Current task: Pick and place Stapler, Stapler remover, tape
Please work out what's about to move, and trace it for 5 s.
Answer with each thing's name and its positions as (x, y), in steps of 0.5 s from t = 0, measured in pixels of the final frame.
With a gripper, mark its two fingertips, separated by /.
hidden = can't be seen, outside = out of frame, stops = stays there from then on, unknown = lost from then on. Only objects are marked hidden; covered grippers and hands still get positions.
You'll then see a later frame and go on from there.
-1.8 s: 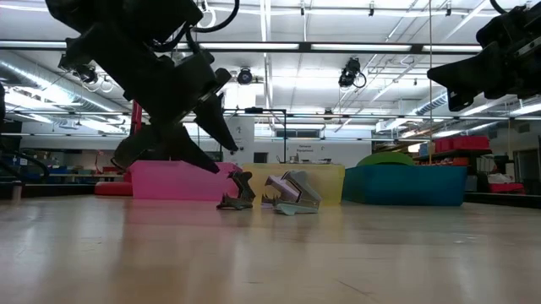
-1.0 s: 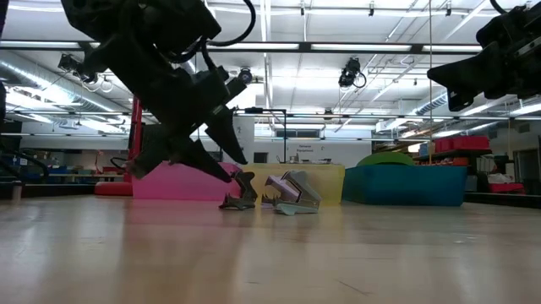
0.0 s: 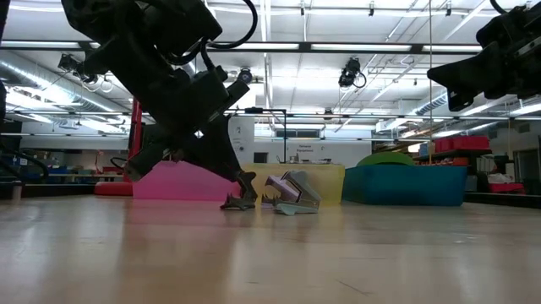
black staple remover: (241, 192) (243, 190) (246, 164) (248, 139) (246, 124) (235, 126) (223, 128) hidden hidden hidden hidden
robot's left gripper: (239, 175)/(234, 180) (238, 176)/(237, 177) (238, 172)/(237, 173) (246, 146)/(246, 146) (240, 93)/(240, 93) (228, 98)/(228, 98) (216, 117)/(216, 117) (207, 123)/(207, 123) (200, 151)/(200, 151) (195, 163)/(195, 164) (198, 163)/(198, 166)

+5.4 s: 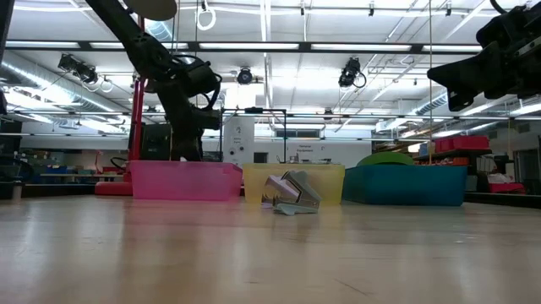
robot's left gripper: (201, 158)/(199, 167) (224, 138)/(222, 146) (246, 131)/(240, 138) (258, 118)/(247, 120) (261, 123)/(246, 122) (267, 163)/(253, 164) (267, 182)/(254, 182) (276, 175)/(263, 176) (275, 192)/(262, 194) (280, 188)/(268, 190) (279, 187)/(269, 190)

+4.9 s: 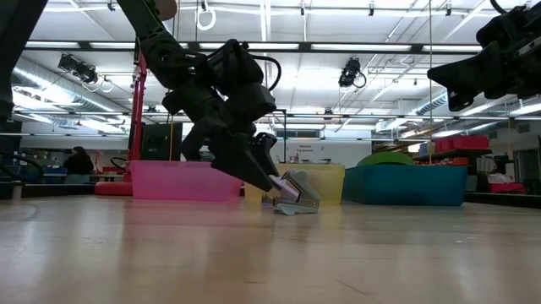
lilac staple remover: (281, 193) (282, 192) (285, 186) (290, 159) (257, 151) (214, 147) hidden hidden hidden hidden hidden
robot's left gripper: (280, 187)/(268, 190) (277, 188)/(271, 189) (276, 188)/(273, 189) (281, 164)/(279, 165) (256, 120)/(255, 121) (211, 139)/(210, 140) (204, 141)/(204, 145) (235, 129)/(235, 128) (248, 114)/(244, 114) (251, 107)/(248, 107) (262, 145)/(262, 147)

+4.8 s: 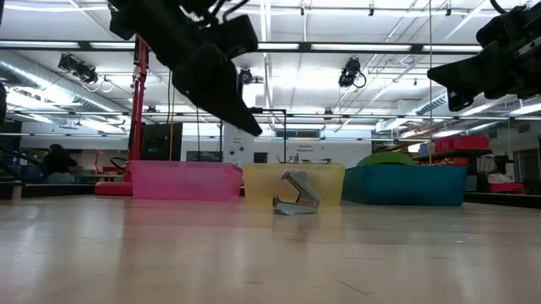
robot's left gripper: (260, 130)/(258, 131) (264, 151)/(264, 153) (278, 138)/(272, 143) (279, 127)/(285, 120) (277, 159)/(290, 159) (266, 168)/(278, 165) (267, 201)/(280, 204) (284, 195)/(301, 199) (289, 202)/(308, 207) (294, 202)/(307, 205) (296, 203)/(304, 205)

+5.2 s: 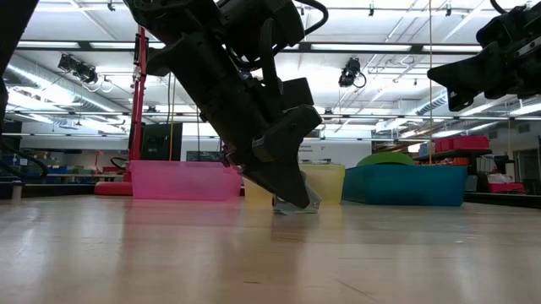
pale blue staple remover: (298, 194) (298, 193) (300, 173) (293, 116) (258, 96) (226, 113) hidden hidden hidden hidden hidden
robot's left gripper: (297, 203)/(304, 205) (298, 203)/(302, 204) (301, 190)/(304, 191) (297, 119)/(300, 119) (262, 98)/(264, 98) (223, 120)/(225, 121) (220, 127)/(222, 127) (218, 153)/(220, 154) (222, 170)/(224, 171) (221, 173)/(224, 174) (220, 167)/(231, 170)

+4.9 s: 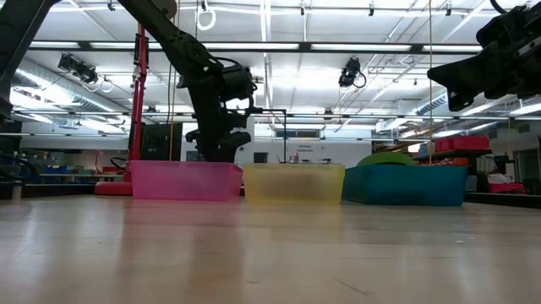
robot's left gripper: (219, 171)/(229, 174) (237, 148)/(246, 150) (240, 148)/(242, 149) (230, 169)/(230, 169) (228, 180)/(228, 180) (190, 137)/(190, 137) (167, 112)/(167, 112) (153, 104)/(153, 104) (139, 108)/(138, 107) (135, 85)/(135, 85) (123, 89)/(123, 89)

